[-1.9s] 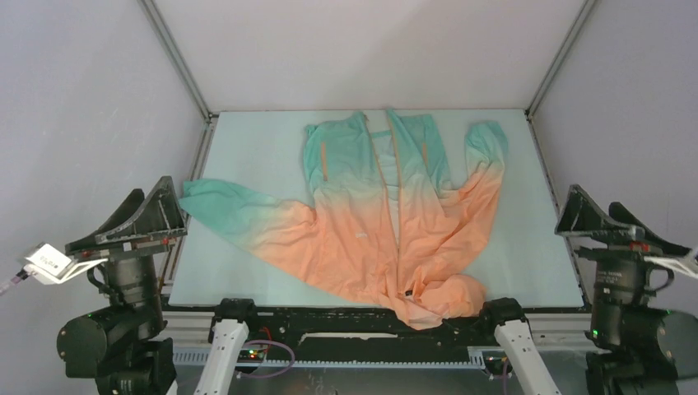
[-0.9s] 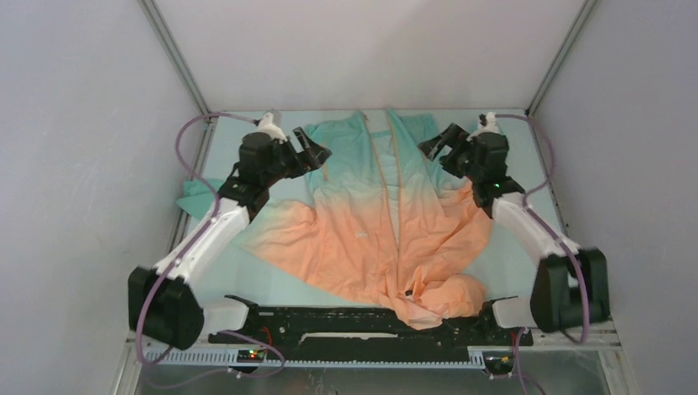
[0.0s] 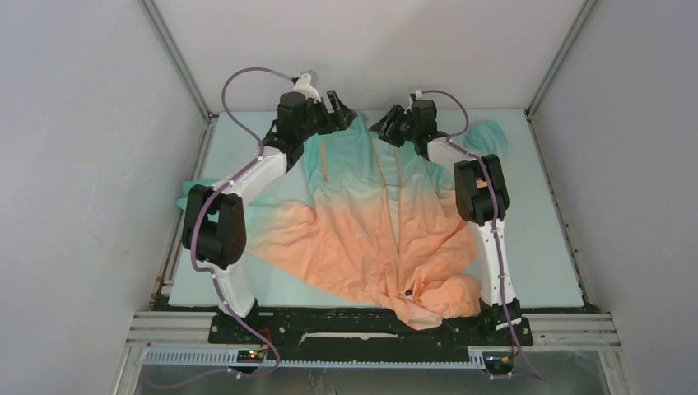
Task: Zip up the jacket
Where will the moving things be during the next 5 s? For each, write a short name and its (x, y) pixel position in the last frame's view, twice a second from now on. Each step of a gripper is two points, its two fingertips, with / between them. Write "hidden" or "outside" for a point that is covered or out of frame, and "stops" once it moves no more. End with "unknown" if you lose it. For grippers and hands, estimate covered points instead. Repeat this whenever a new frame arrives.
robot's left gripper: (335, 117)/(355, 114) (334, 130)/(354, 129) (334, 129)/(354, 127) (335, 129)/(354, 127) (335, 136)/(355, 134) (334, 125)/(354, 120) (341, 126)/(359, 121) (346, 136)/(364, 135) stops
robot's right gripper: (370, 130)/(378, 136) (370, 138)/(376, 143) (367, 142)/(374, 148) (365, 143)/(367, 145) (371, 147)/(371, 147) (360, 167)/(360, 167) (380, 148)/(389, 154) (379, 155)/(383, 162) (376, 152)/(380, 160) (371, 145)/(377, 156) (372, 149)/(373, 150)

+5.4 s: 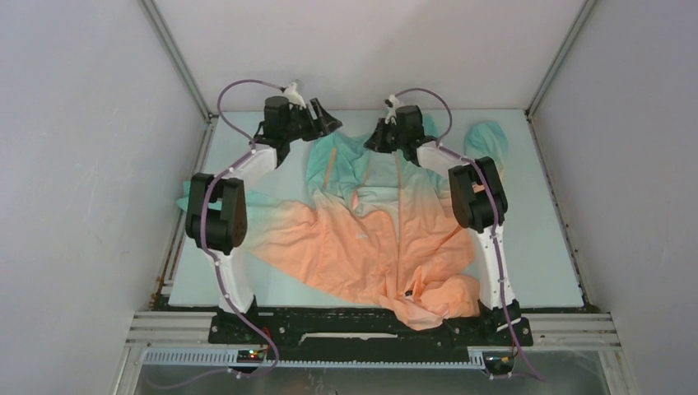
robot's left gripper: (327, 128)/(341, 124) (317, 131)/(329, 125) (322, 160)/(334, 153) (323, 156)/(332, 144) (335, 154)/(339, 148) (339, 149)/(339, 149) (356, 163)/(356, 163) (358, 163)/(358, 163) (358, 160)/(358, 160) (351, 148)/(353, 150) (346, 152)/(349, 151)
robot's right gripper: (365, 146)/(366, 146) (336, 166)/(336, 165) (341, 154)/(342, 154) (340, 157)/(340, 156) (339, 155)/(339, 155) (341, 168)/(350, 152) (367, 156)/(372, 150) (360, 166)/(363, 161) (359, 169)/(359, 168) stops

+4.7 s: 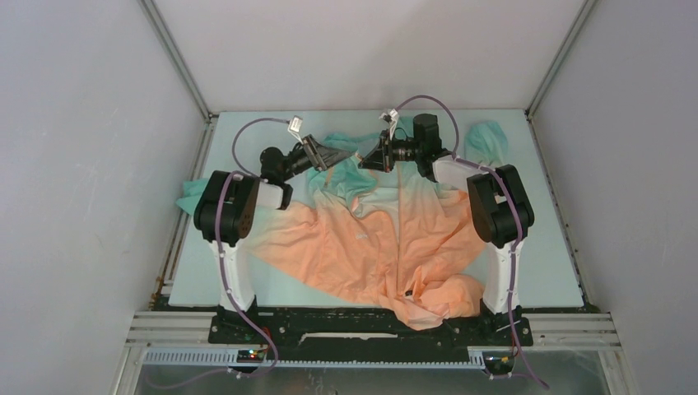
robot's right gripper: (358, 165)/(358, 165) (358, 164)/(358, 164) (358, 164)/(358, 163) (362, 163)/(372, 159) (364, 160)/(370, 159) (362, 158)/(367, 157) (344, 136)/(347, 136) (386, 118)/(394, 116) (395, 120)/(408, 114) (393, 122)/(405, 116) (399, 130)/(400, 130)

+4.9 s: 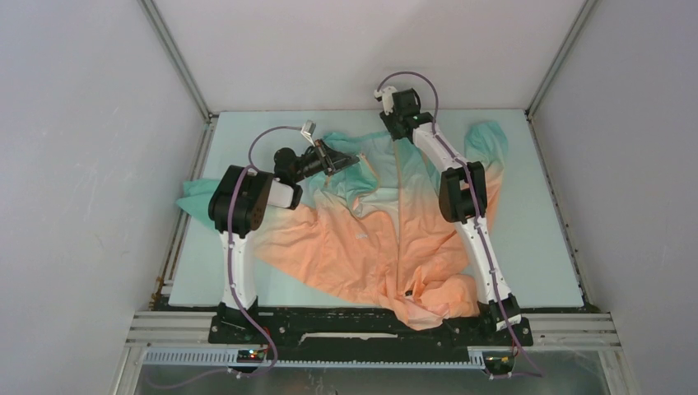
robot's left gripper: (358, 158)/(358, 158) (359, 159)/(359, 159) (360, 159)/(360, 159) (352, 154)/(352, 154) (350, 157)/(350, 157) (339, 160)/(339, 160) (331, 180)/(331, 180) (330, 186)/(330, 186) (330, 186)/(330, 186) (344, 160)/(344, 160) (357, 163)/(357, 163)
robot's right gripper: (395, 133)/(400, 130) (401, 132)/(401, 132) (408, 144)/(408, 144) (396, 185)/(396, 185) (399, 164)/(405, 163) (374, 154)/(386, 150) (358, 164)/(368, 156) (351, 173)/(359, 163) (356, 171)/(357, 170) (376, 155)/(376, 155) (372, 144)/(372, 144)

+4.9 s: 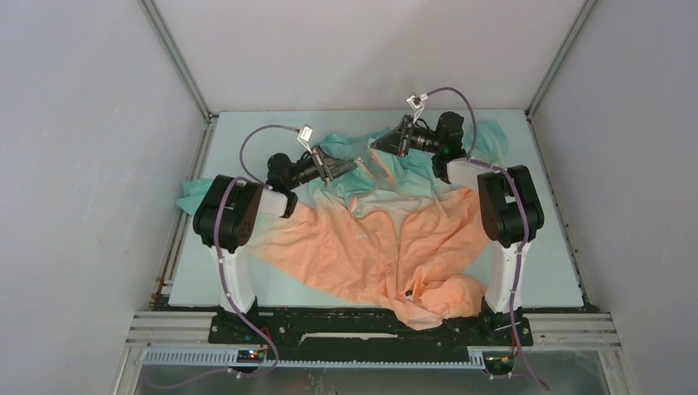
robot's right gripper: (372, 144)/(372, 144) (370, 150)/(370, 149) (367, 157)/(367, 157) stops

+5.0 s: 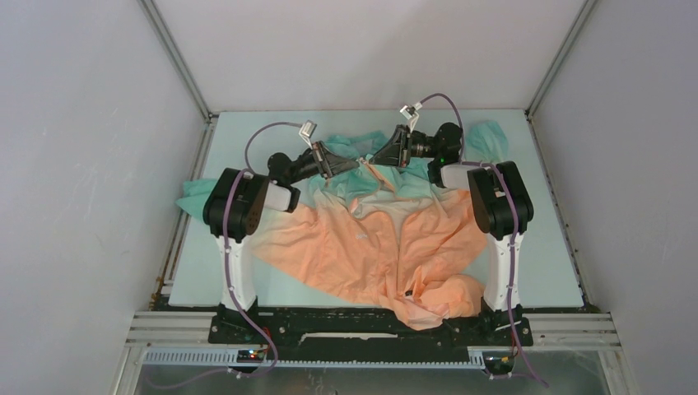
robot's left gripper: (359, 163)/(359, 163) (362, 165)/(362, 165) (364, 168)/(364, 168) (365, 164)/(365, 164) (366, 164)/(366, 164) (366, 163)/(366, 163) (364, 164)/(364, 164) (360, 163)/(360, 163) (348, 170)/(358, 172) (338, 160)/(349, 157) (348, 137)/(357, 139)
robot's right gripper: (369, 160)/(369, 160) (370, 161)/(370, 160) (368, 164)/(368, 164) (370, 158)/(370, 157) (368, 156)/(368, 156) (362, 156)/(362, 156) (360, 155)/(360, 155) (358, 152)/(358, 152) (356, 152)/(356, 151) (358, 144)/(358, 144) (361, 141)/(361, 141)

